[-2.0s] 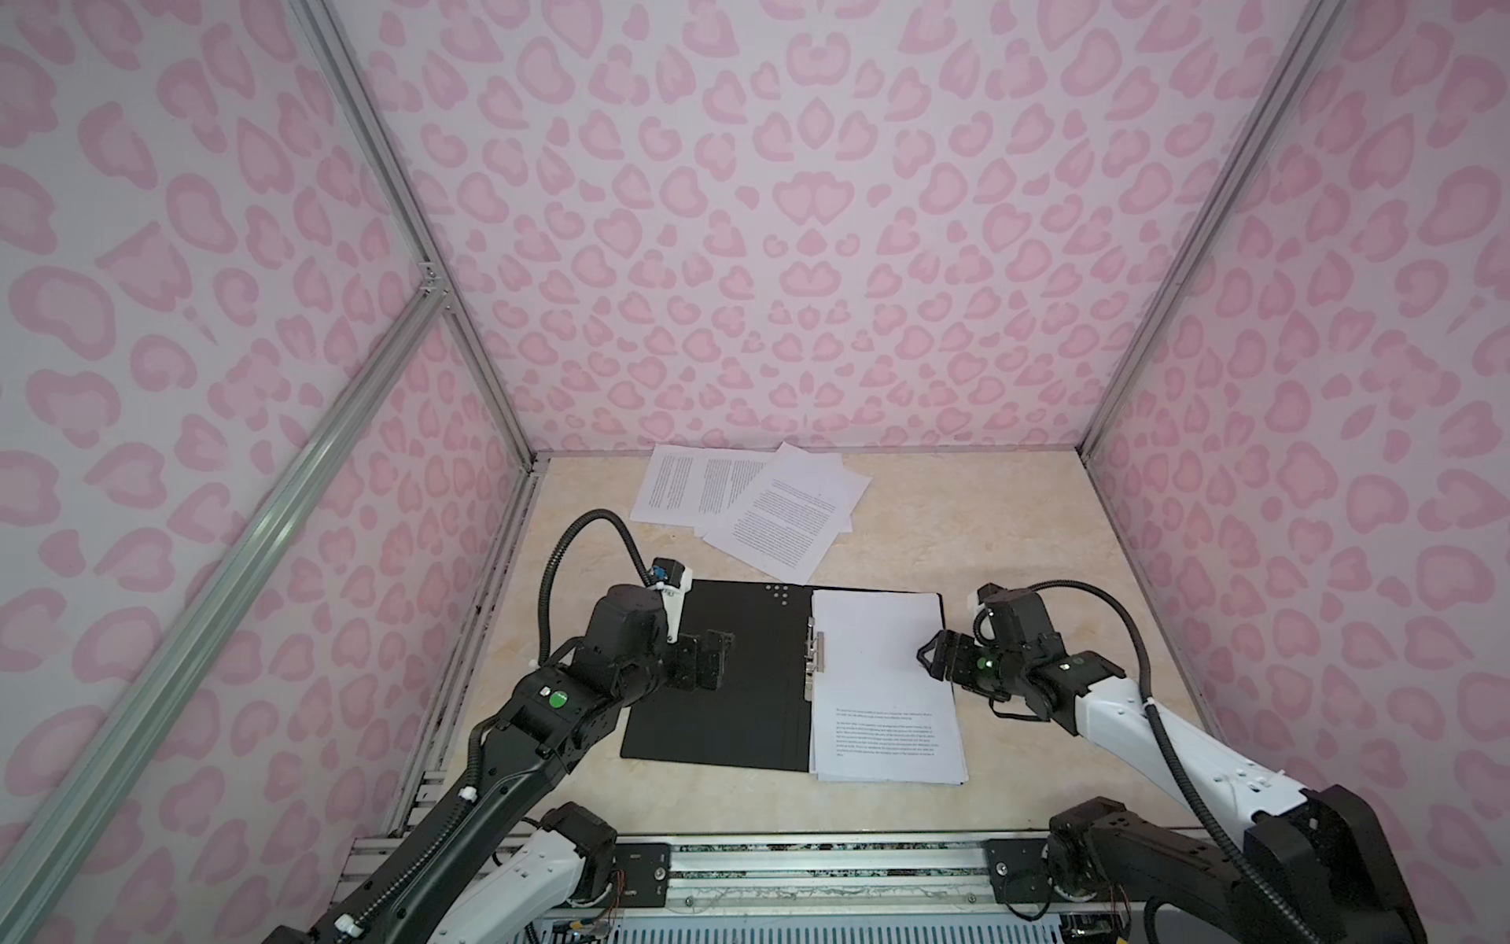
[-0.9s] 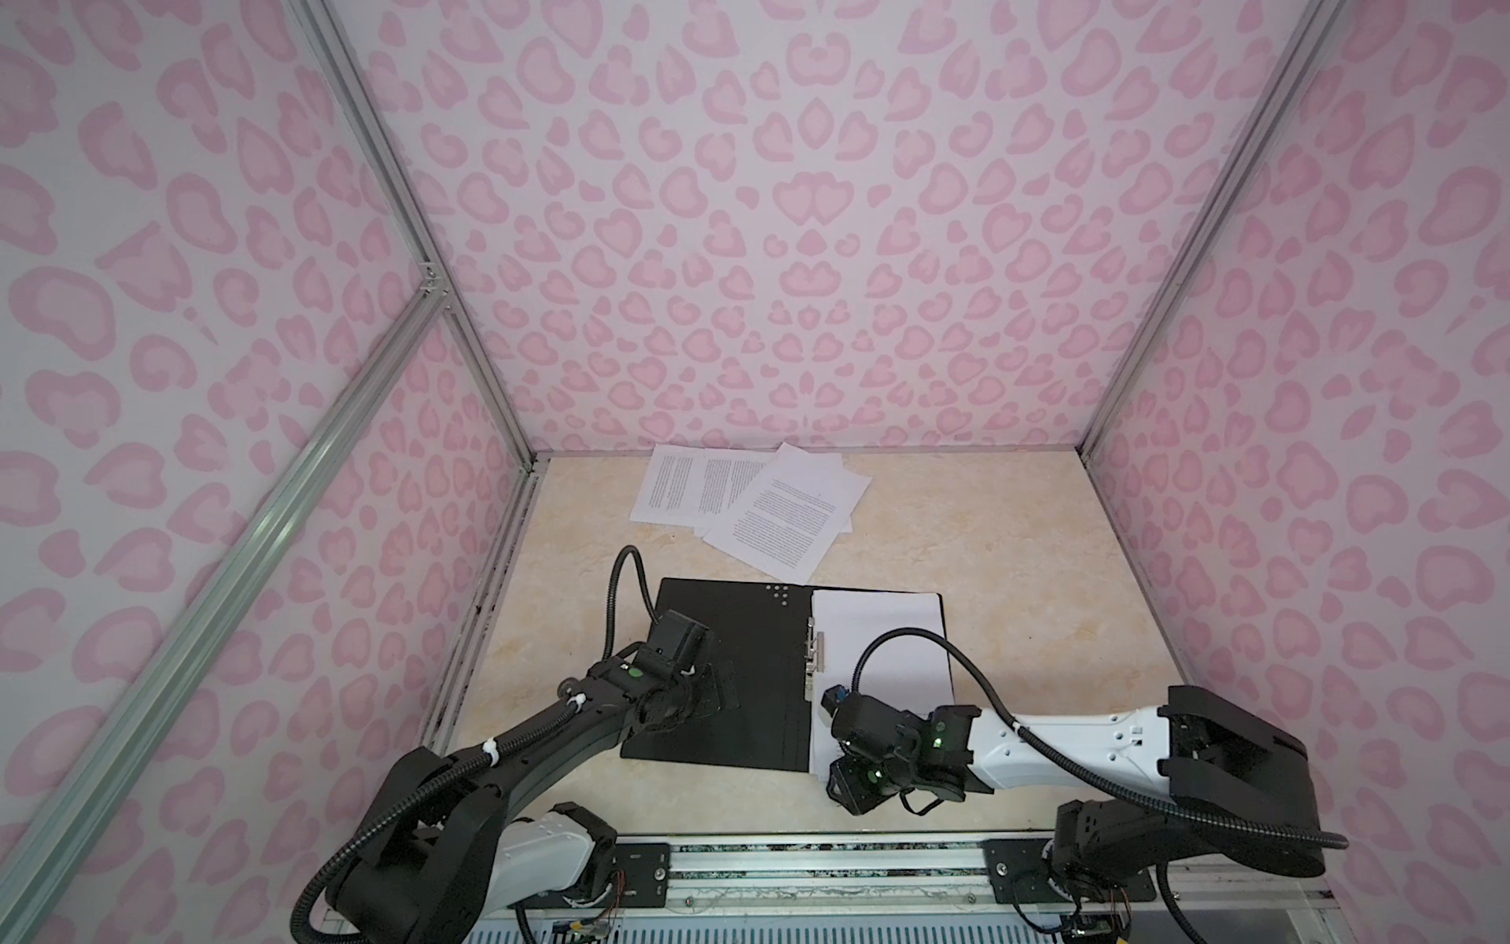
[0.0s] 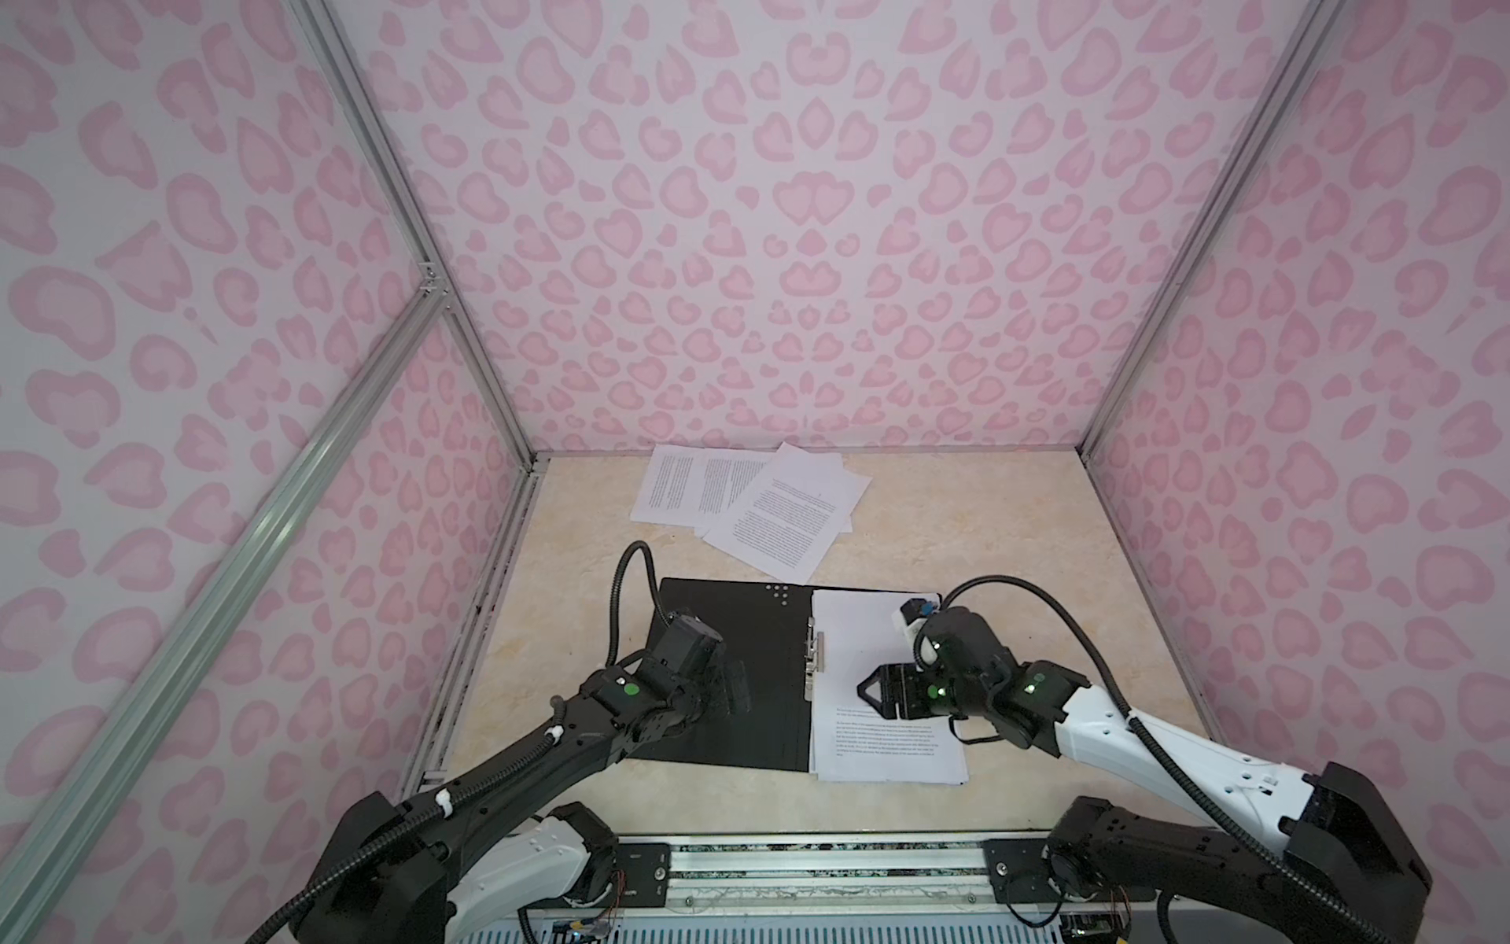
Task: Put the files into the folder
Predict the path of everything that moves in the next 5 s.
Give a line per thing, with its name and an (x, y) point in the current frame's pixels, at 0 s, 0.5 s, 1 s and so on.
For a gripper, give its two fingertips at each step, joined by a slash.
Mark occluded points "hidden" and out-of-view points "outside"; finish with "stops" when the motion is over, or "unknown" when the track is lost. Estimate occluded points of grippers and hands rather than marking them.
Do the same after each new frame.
robot's left gripper: (691, 699)/(748, 685) (634, 628)/(684, 599) (636, 650)/(682, 618) (617, 655)/(666, 618) (696, 689)/(750, 673) (698, 704)/(750, 685) (699, 697)/(751, 678) (700, 694)/(752, 675) (701, 688)/(753, 669) (696, 698)/(747, 676) (687, 704)/(738, 680)
robot's right gripper: (860, 690)/(896, 687) (931, 610)/(970, 628) (903, 605)/(937, 619) (924, 616)/(967, 634) (928, 685)/(975, 706) (918, 693)/(961, 715) (918, 699)/(962, 724) (923, 704)/(969, 726) (919, 706)/(964, 729) (913, 693)/(956, 717) (895, 652)/(937, 671)

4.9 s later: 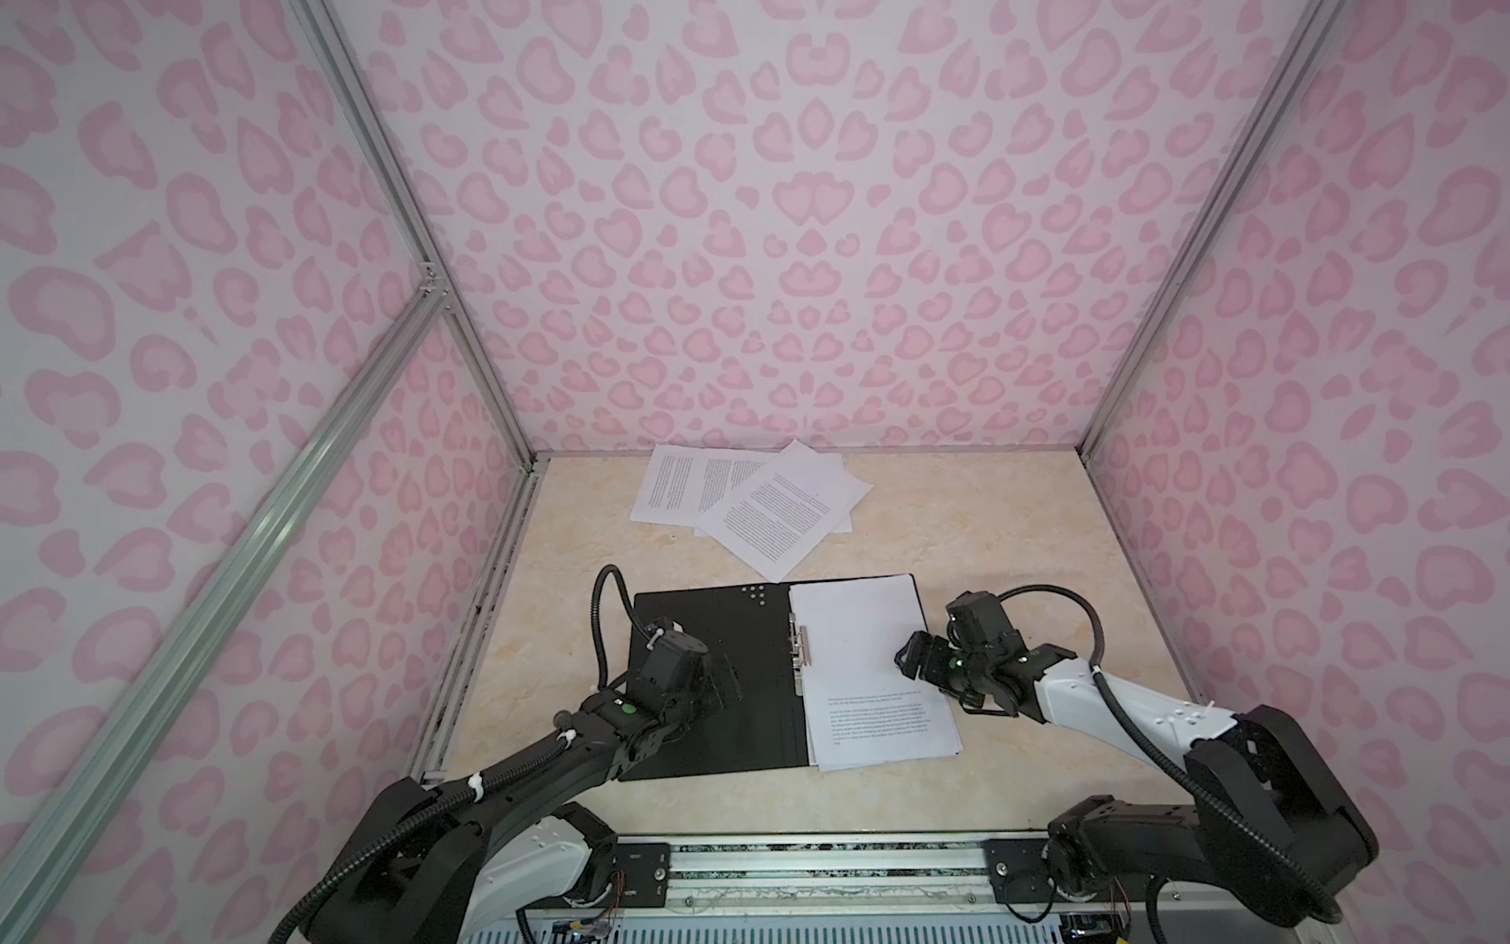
white printed sheet: (781, 510) (781, 510) (781, 510) (781, 510) (781, 510) (781, 510) (781, 510) (787, 508) (796, 509) (803, 508) (815, 511)
robot's left gripper: (687, 704)/(738, 681) (685, 703)/(736, 681) (686, 702)/(736, 679) (686, 699)/(737, 677) (683, 667)/(738, 646) (724, 521)/(770, 502) (748, 537)/(790, 522) (755, 538)/(795, 518) (768, 543)/(805, 519) (773, 550)/(811, 523) (779, 528)/(819, 504)
robot's right gripper: (895, 658)/(938, 679) (903, 668)/(948, 685) (901, 685)/(946, 702) (899, 684)/(945, 702) (894, 612)/(940, 629) (863, 505)/(896, 525) (843, 464)/(864, 488) (827, 476)/(846, 499) (814, 485)/(828, 501) (823, 495)/(832, 506) (827, 477)/(828, 478)

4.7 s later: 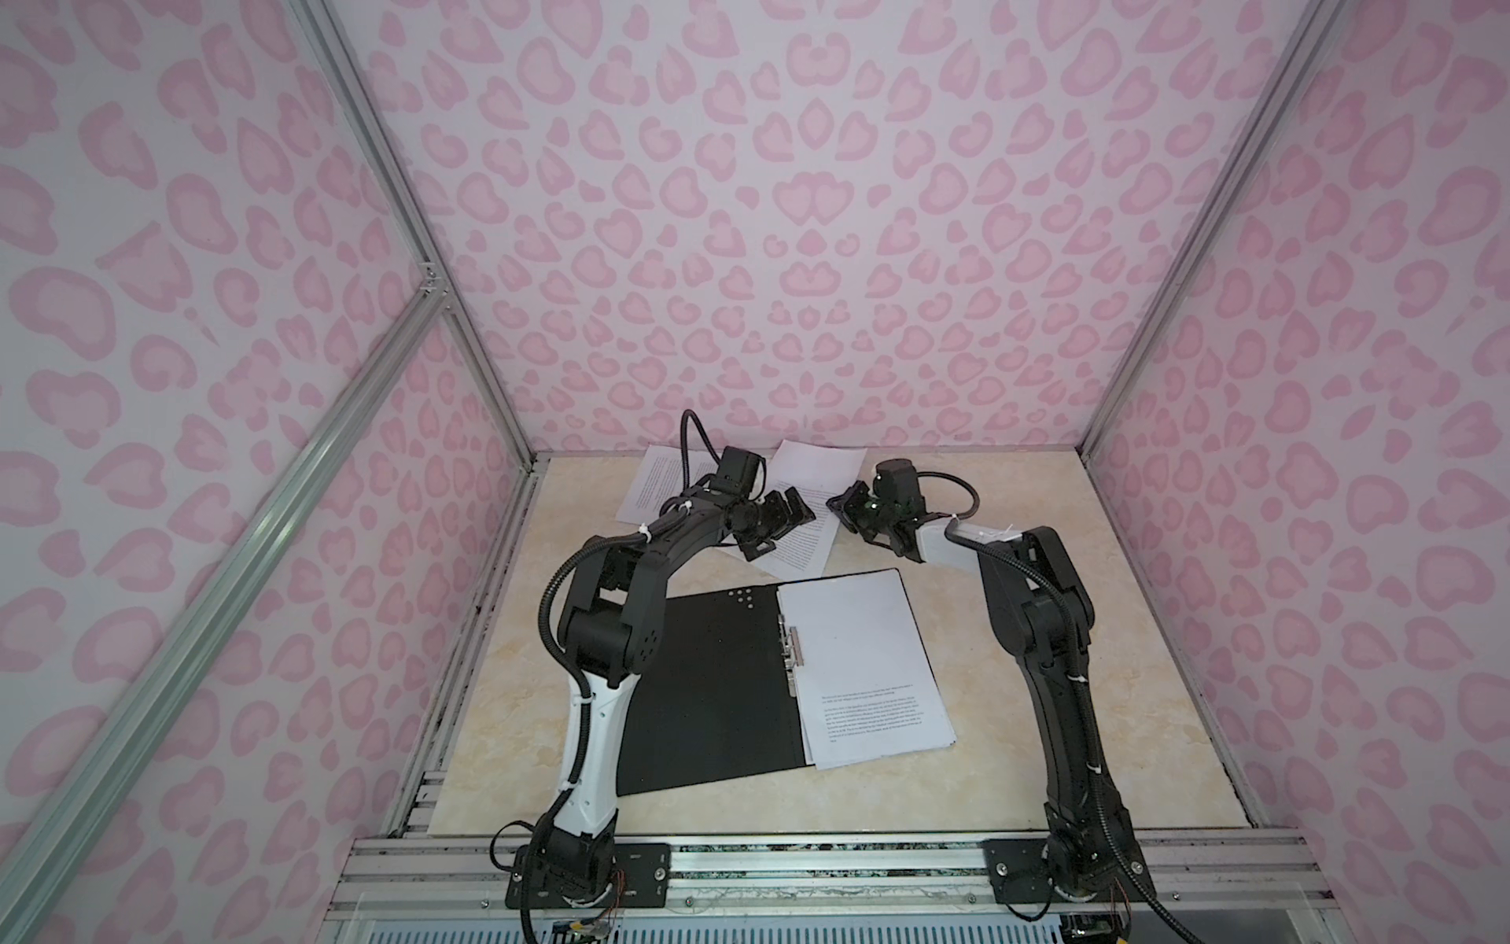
white printed sheet: (805, 507) (822, 513) (839, 518) (859, 625) (861, 639) (862, 653) (864, 661) stops
robot's left gripper: (778, 542)/(815, 514) (766, 558)/(811, 541) (677, 537)/(733, 552) (674, 605)/(729, 620) (683, 612)/(735, 628) (684, 615)/(736, 630) (685, 615)/(737, 630) (685, 615)/(737, 630) (674, 609)/(730, 614) (672, 583)/(723, 563) (669, 587)/(720, 567)
robot's right gripper: (826, 500)/(829, 504) (828, 435)/(829, 436) (844, 468)/(846, 468) (891, 592)/(893, 592) (905, 627)/(907, 627) (883, 622)/(885, 623) (882, 633)/(883, 633) (876, 633)/(892, 634) (899, 603)/(934, 608) (805, 522)/(832, 523) (766, 506)/(789, 511)

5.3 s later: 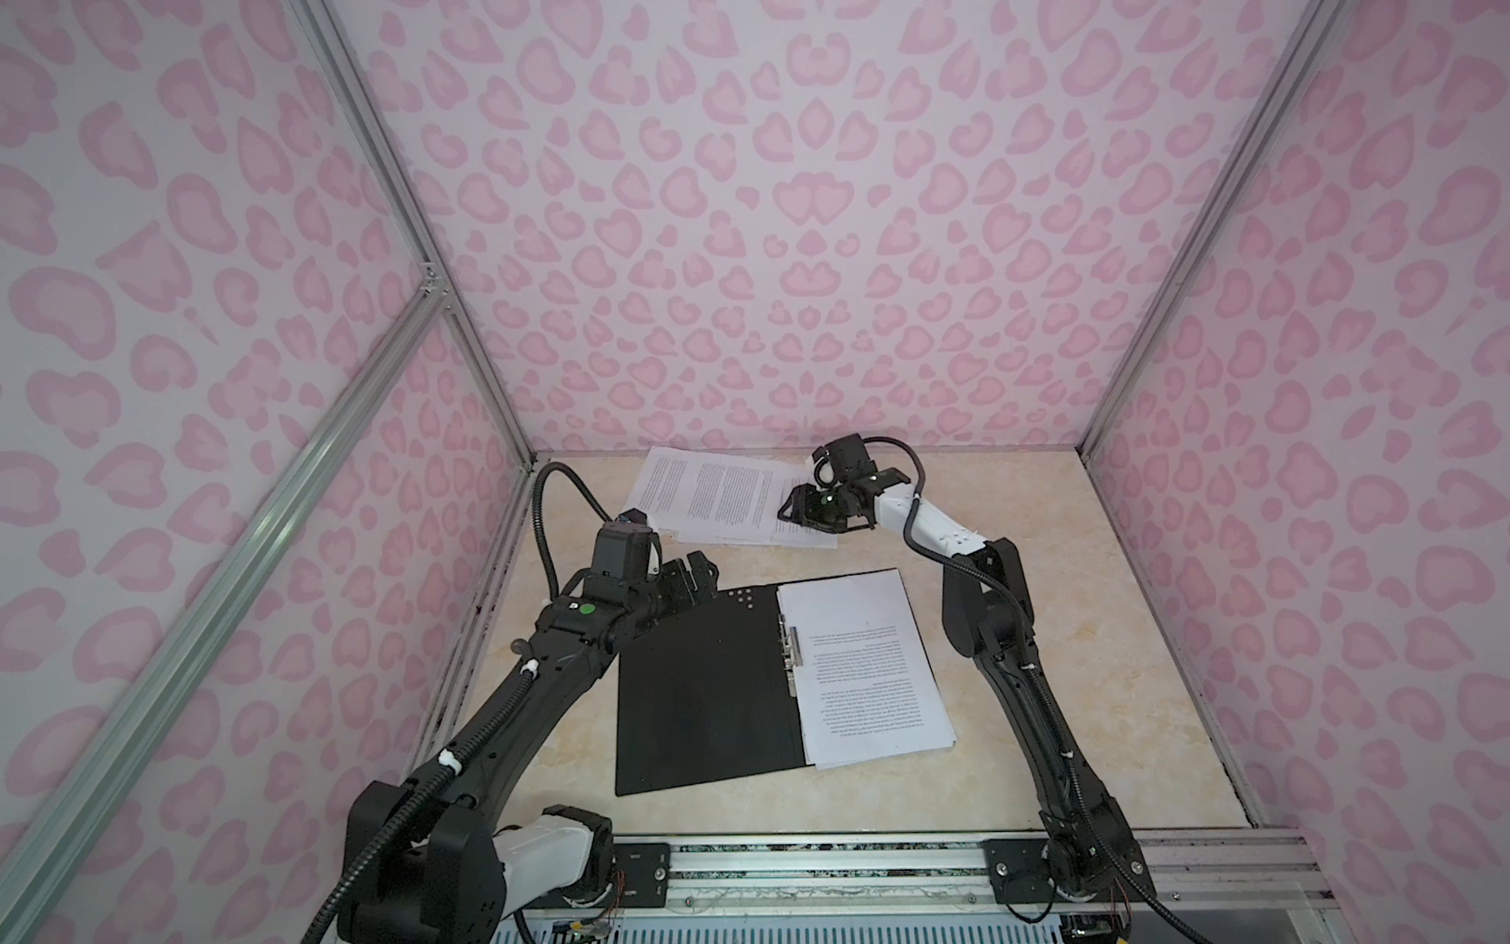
white printed sheet: (708, 493) (789, 512) (837, 521) (847, 522) (851, 522) (850, 513) (849, 507) (849, 514) (842, 524) (833, 524) (839, 552)
white printed sheet: (762, 503) (851, 523) (901, 534) stops
robot's left gripper: (665, 589)/(716, 569) (665, 609)/(717, 591) (715, 602)/(765, 589) (771, 523)/(814, 506) (789, 518)/(826, 499) stops
robot's right gripper: (779, 514)/(801, 521) (873, 528)/(892, 541) (928, 534)/(950, 551) (921, 477)/(943, 493) (913, 468)/(932, 484) (885, 471)/(902, 487) (861, 472)/(879, 498) (888, 488)/(891, 523) (887, 504)/(889, 541) (860, 505)/(865, 539) (847, 519)/(874, 536)

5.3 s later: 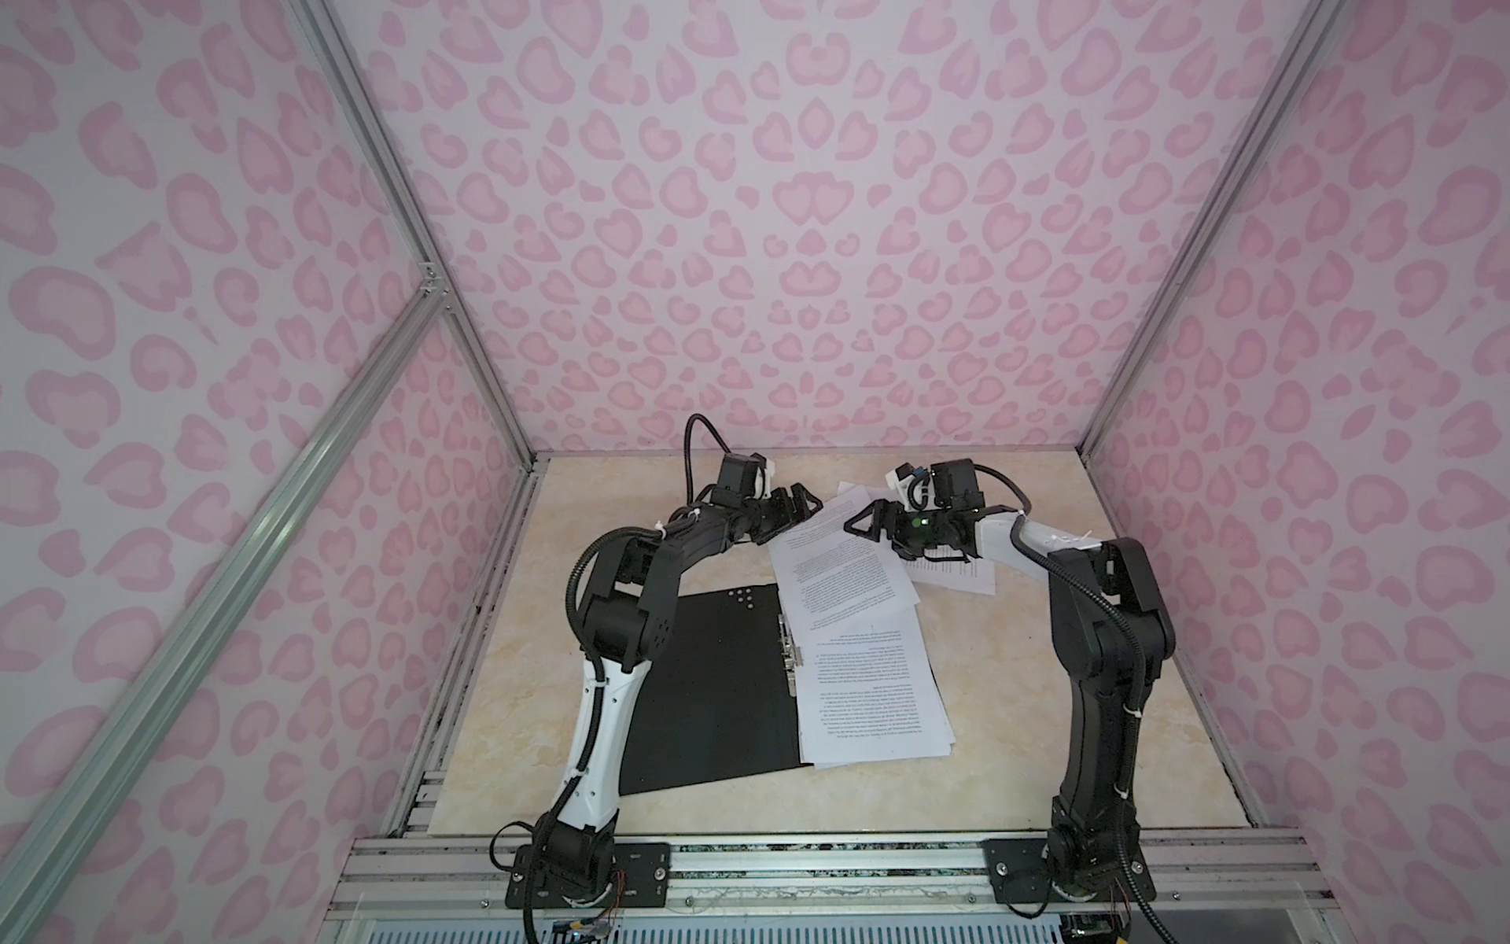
white printed sheet: (842, 566) (840, 564) (847, 543) (849, 547) (866, 580) (868, 651) (867, 662) stops
robot's left gripper: (789, 526)/(823, 507) (786, 527)/(820, 508) (770, 512)/(813, 517) (687, 445)/(750, 461) (673, 556)/(730, 565) (678, 622)/(732, 638) (683, 631)/(737, 648) (685, 632)/(738, 649) (685, 632)/(738, 649) (705, 652)/(757, 659) (687, 704)/(741, 693)
robot's right gripper: (846, 526)/(869, 540) (860, 534)/(860, 534) (858, 509)/(859, 509) (856, 519)/(857, 520) (881, 546)/(882, 546) (902, 622)/(904, 622) (902, 633)/(904, 633) (900, 641)/(901, 641) (896, 640)/(903, 641) (897, 613)/(934, 623) (876, 585)/(910, 598)

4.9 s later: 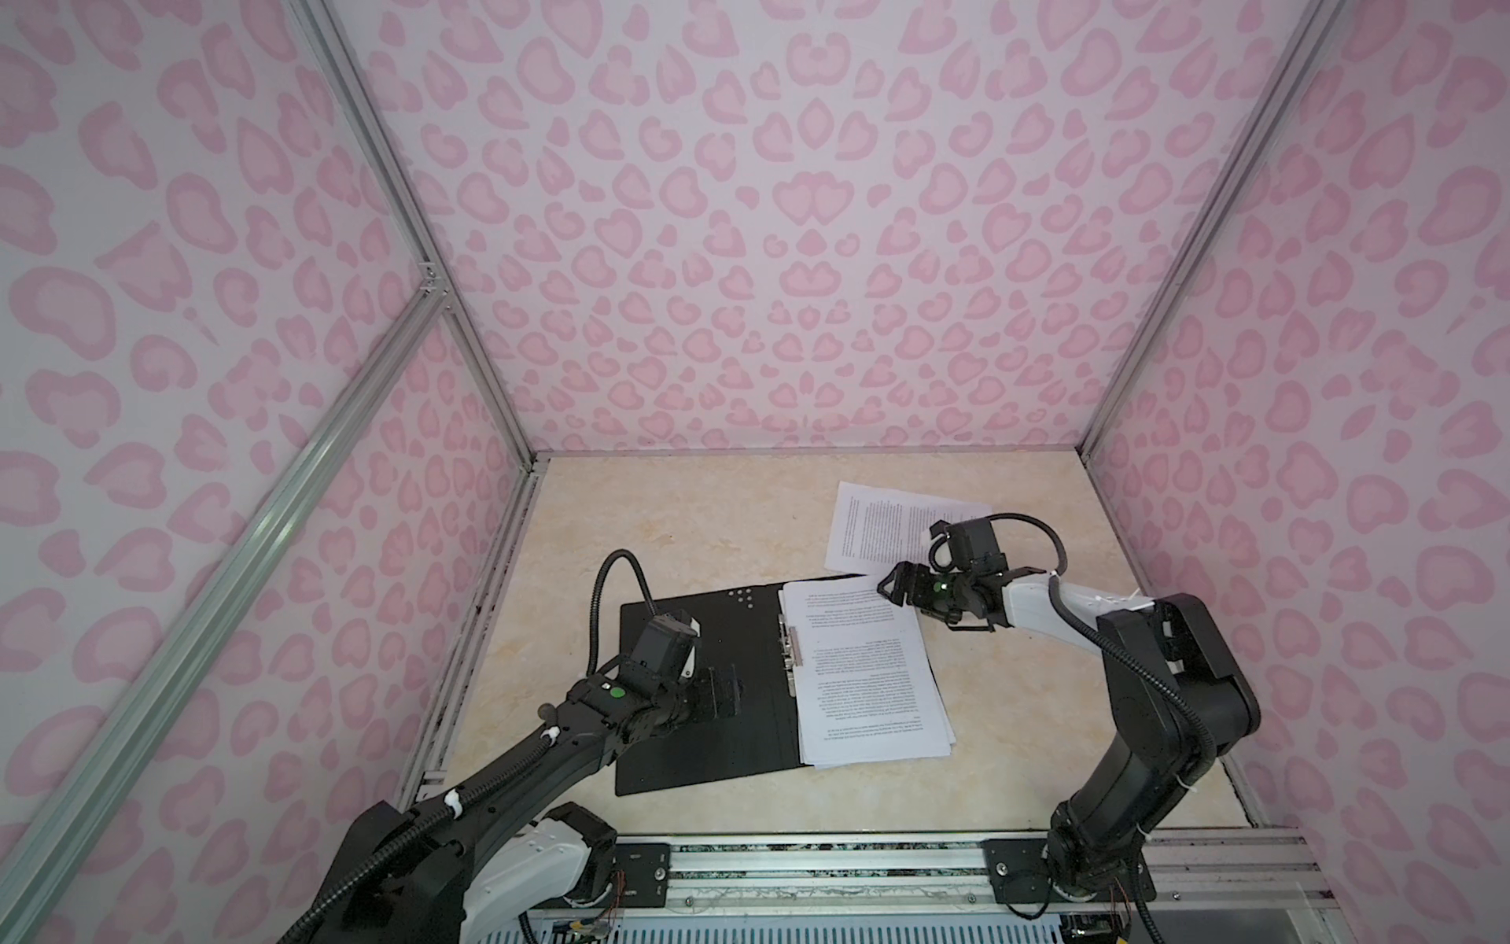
robot's left gripper: (691, 698)/(745, 688) (688, 696)/(741, 683) (688, 694)/(740, 681) (687, 694)/(740, 681) (687, 694)/(740, 680) (687, 694)/(740, 680) (679, 695)/(729, 675) (685, 692)/(732, 668) (711, 688)/(758, 669) (707, 684)/(755, 666) (715, 666)/(763, 651)
robot's right gripper: (879, 587)/(914, 600) (871, 581)/(903, 596) (877, 566)/(912, 581) (870, 573)/(905, 587) (863, 567)/(898, 582) (861, 563)/(897, 579) (897, 615)/(938, 634) (887, 651)/(926, 671) (888, 658)/(933, 677) (915, 611)/(963, 631) (971, 522)/(1008, 547)

